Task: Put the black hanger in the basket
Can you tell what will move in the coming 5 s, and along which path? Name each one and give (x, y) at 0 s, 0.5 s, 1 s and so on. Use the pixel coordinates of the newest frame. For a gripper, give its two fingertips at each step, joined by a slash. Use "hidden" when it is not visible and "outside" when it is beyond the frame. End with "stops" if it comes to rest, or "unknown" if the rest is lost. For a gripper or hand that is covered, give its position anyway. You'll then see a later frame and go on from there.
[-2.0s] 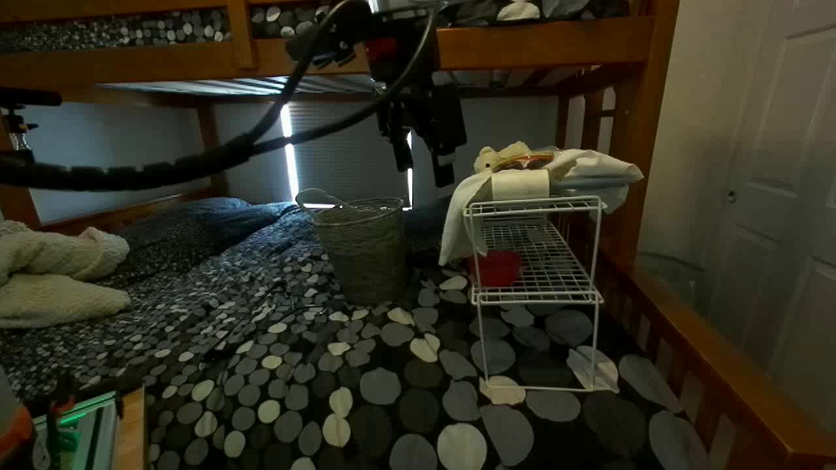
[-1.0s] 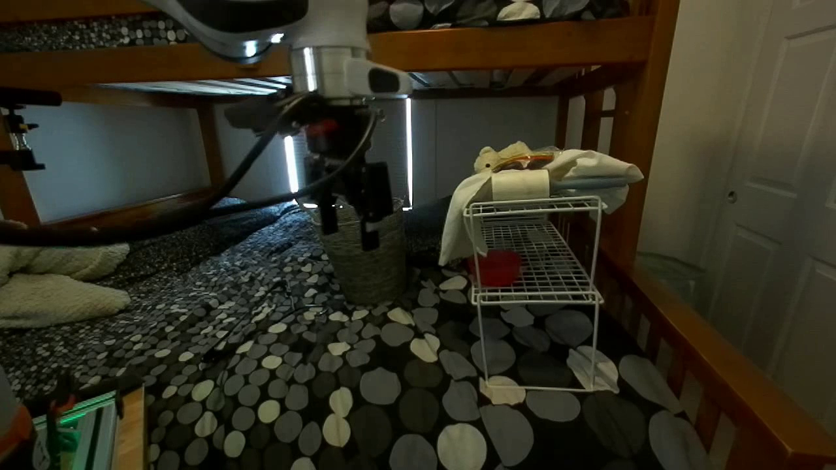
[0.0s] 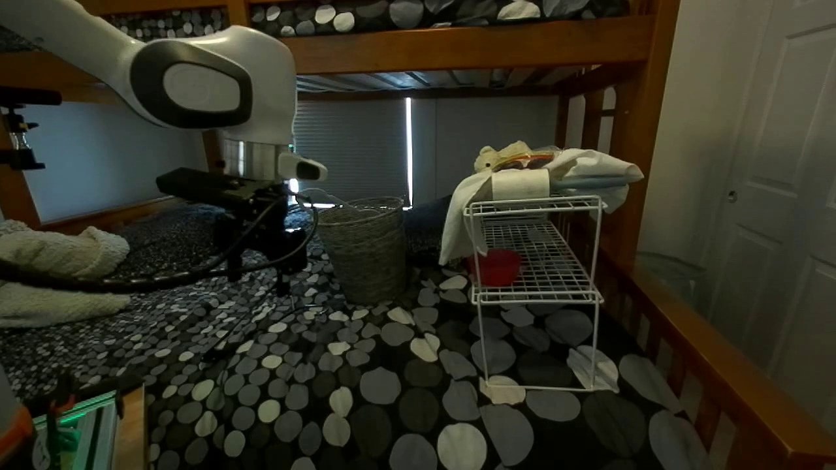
black hanger: (259, 329) (259, 329) (259, 329) (259, 329) (259, 329) (259, 329) (259, 329) (259, 329) (259, 329) (260, 328) (250, 309)
gripper: (284, 295)/(239, 282) (241, 306)/(194, 296) (252, 293)/(216, 281) (254, 307)/(230, 296) (270, 323)/(249, 313) (274, 312)/(254, 301) (283, 308)/(267, 300) (286, 325)/(274, 317) (286, 327)/(274, 320) (281, 323)/(279, 321) (269, 312)/(267, 311)

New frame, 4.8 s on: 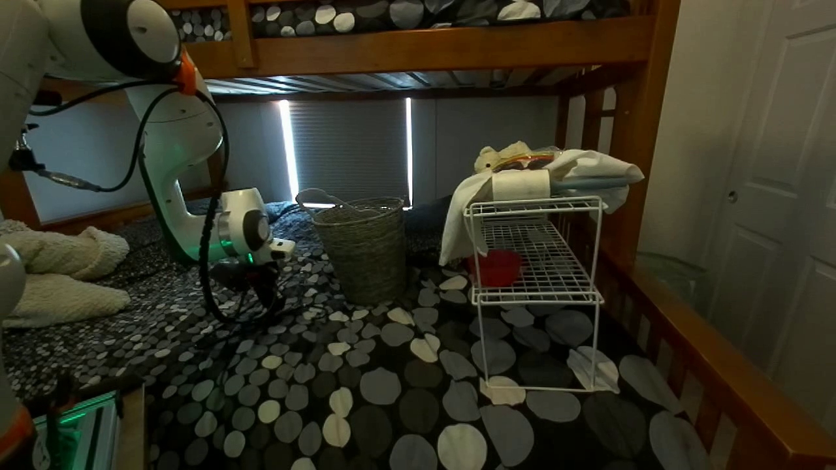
black hanger: (259, 324) (239, 286) (240, 227) (261, 196) (281, 166) (318, 150) (347, 123) (368, 94) (385, 66) (378, 76) (372, 95)
gripper: (279, 319)/(278, 318) (255, 295)/(253, 294) (249, 238)/(247, 237) (261, 215)/(259, 213) (285, 181)/(284, 178) (323, 173)/(322, 170) (346, 158)/(346, 155) (367, 140)/(367, 136) (405, 85)/(405, 81) (375, 135)/(374, 132) (389, 119)/(387, 117)

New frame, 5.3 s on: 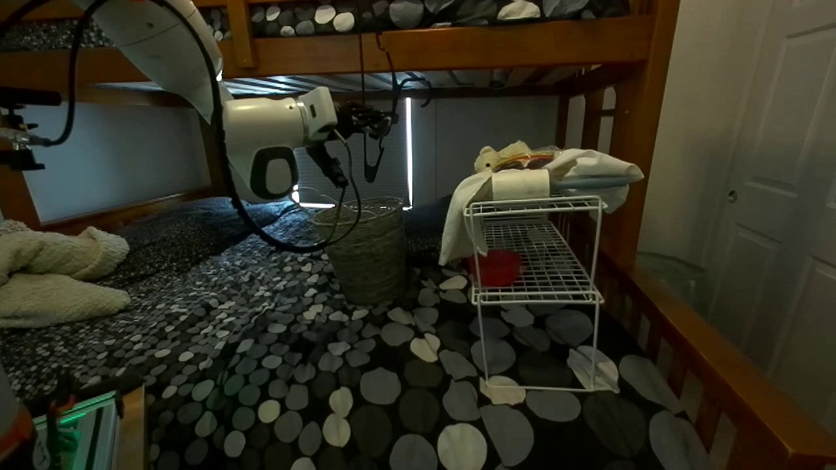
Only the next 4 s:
black hanger: (379, 97) (370, 101) (360, 117) (366, 132) (371, 157) (377, 182) (391, 201) (411, 216) (423, 225)
gripper: (396, 118)/(394, 116) (389, 125)/(387, 124) (377, 133)/(374, 132) (387, 142)/(381, 140) (388, 159)/(368, 153) (389, 169)/(364, 173) (396, 187)/(372, 203) (442, 217)/(421, 245) (447, 222)/(432, 256)

